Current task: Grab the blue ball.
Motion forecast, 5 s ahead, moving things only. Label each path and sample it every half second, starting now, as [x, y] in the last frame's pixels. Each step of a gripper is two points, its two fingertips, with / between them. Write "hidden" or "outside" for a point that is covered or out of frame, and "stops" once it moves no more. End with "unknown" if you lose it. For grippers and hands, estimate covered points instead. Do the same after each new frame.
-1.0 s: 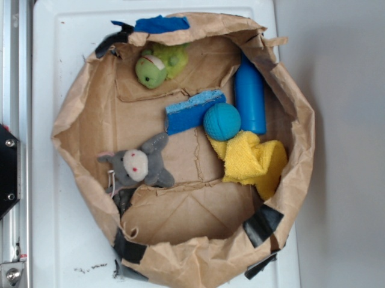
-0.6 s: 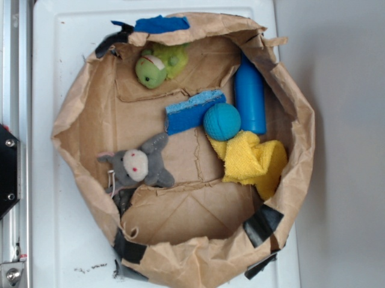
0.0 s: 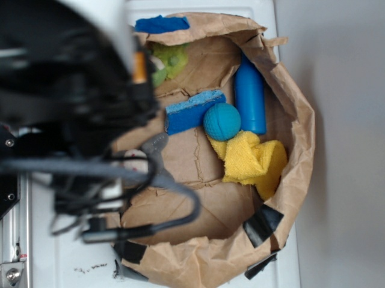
robot's right gripper: [111, 100]/[111, 193] [180, 89]/[165, 169] [180, 88]/[165, 168] [194, 90]/[167, 166] [227, 105]/[189, 158] [250, 114]/[210, 157] [252, 114]/[213, 154] [257, 120]/[219, 157] [252, 127]/[225, 153] [244, 135]/[226, 153] [245, 125]/[229, 140]

